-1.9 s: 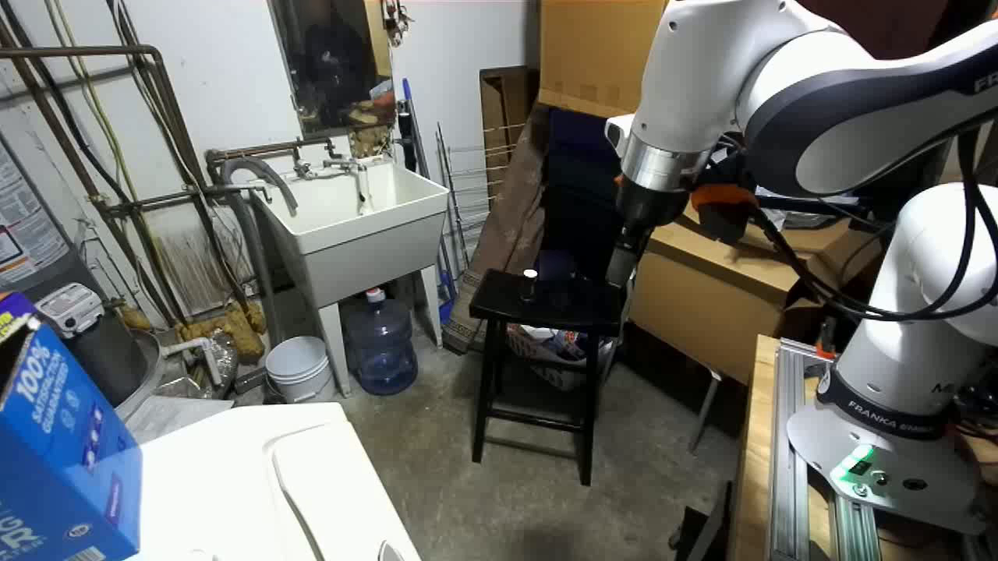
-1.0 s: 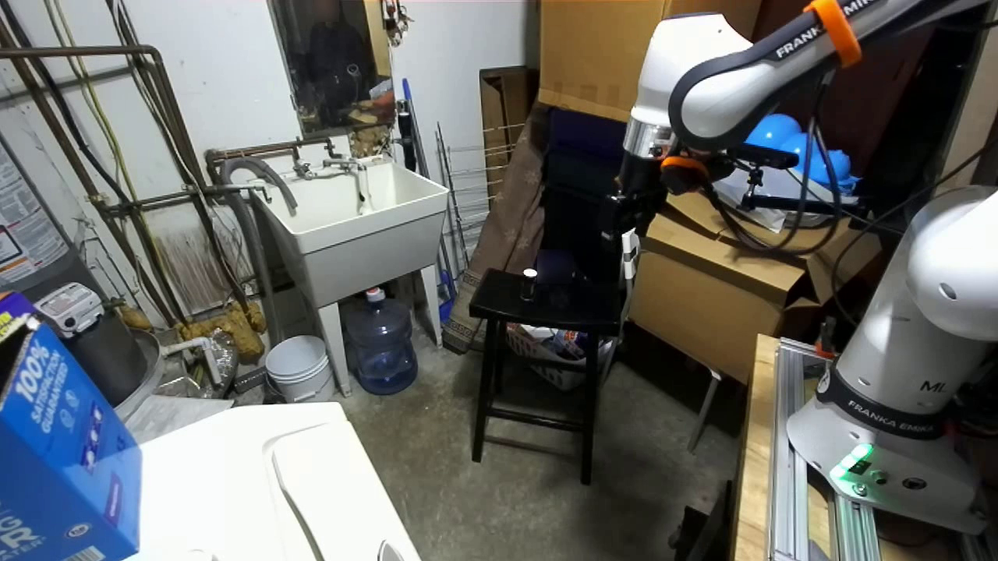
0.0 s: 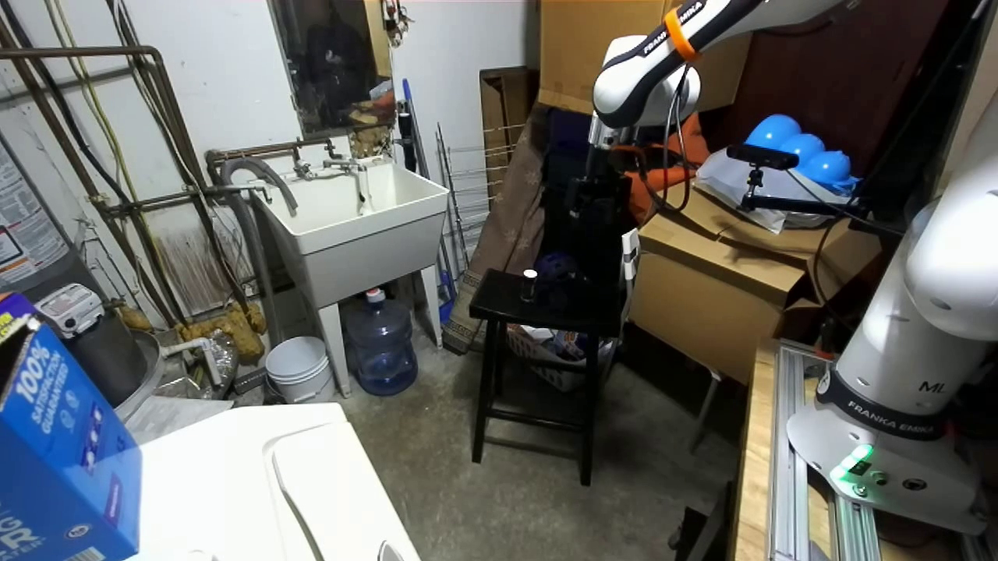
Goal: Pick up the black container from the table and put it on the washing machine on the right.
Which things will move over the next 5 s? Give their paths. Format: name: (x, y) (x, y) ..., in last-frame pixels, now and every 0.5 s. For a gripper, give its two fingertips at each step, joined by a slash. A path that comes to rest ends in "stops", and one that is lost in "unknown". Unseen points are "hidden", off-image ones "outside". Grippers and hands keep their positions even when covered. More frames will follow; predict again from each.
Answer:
gripper: (608, 222)/(577, 227) (599, 217)/(565, 216) (576, 233)/(544, 231) (575, 244)/(544, 243) (570, 253)/(541, 250) (558, 267)/(530, 263) (557, 266)/(530, 262) (551, 269)/(524, 265) (544, 274)/(517, 269) (546, 282)/(520, 278) (547, 281)/(521, 277)

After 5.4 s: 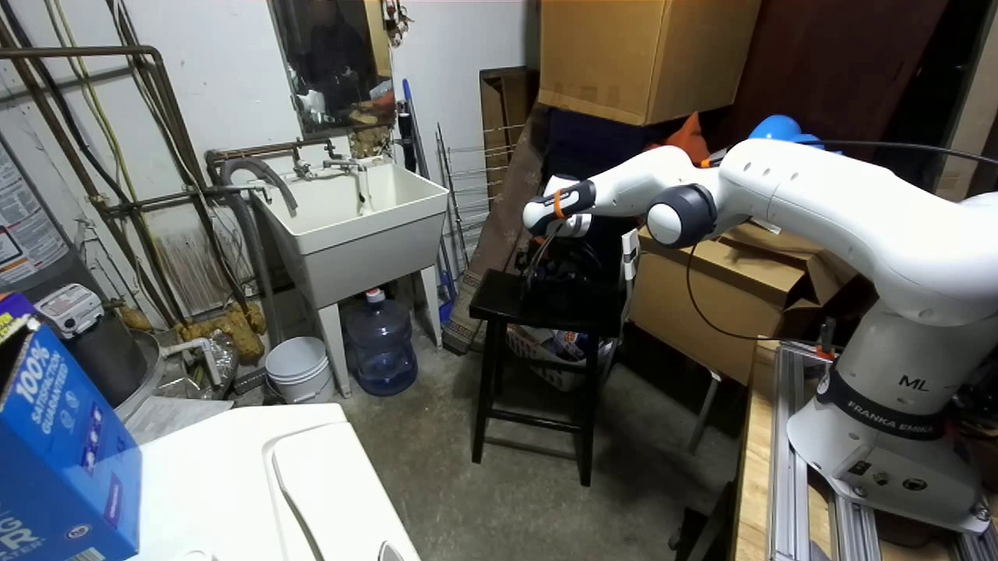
black cylindrical container: (527, 287) (526, 285) (498, 253) (456, 245) (454, 248) (394, 241) (298, 232) (261, 247) (236, 287) (243, 343) (256, 355)
gripper: (543, 283)/(522, 279) (537, 281)/(524, 279) (507, 242)/(495, 242) (460, 240)/(450, 243) (462, 240)/(452, 243) (404, 232)/(394, 239) (306, 219)/(297, 229) (275, 209)/(268, 220) (210, 266)/(209, 280) (258, 326)/(267, 340) (249, 333)/(262, 354)

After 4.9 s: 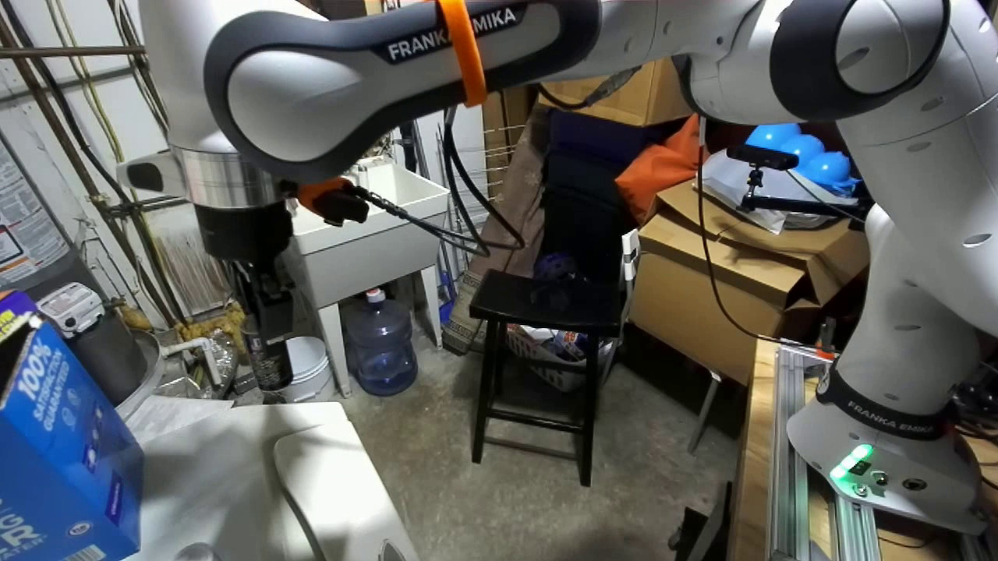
black cylindrical container: (268, 354) (238, 379) (208, 422) (203, 474) (221, 507) (230, 507) (224, 502) (209, 507) (201, 512) stops
gripper: (262, 332)/(274, 351) (245, 341)/(258, 362) (206, 398)/(220, 421) (182, 452)/(198, 477) (223, 485)/(241, 506) (223, 483)/(242, 505) (220, 476)/(238, 498) (200, 482)/(218, 507) (195, 492)/(212, 517) (186, 480)/(218, 529) (164, 423)/(196, 477)

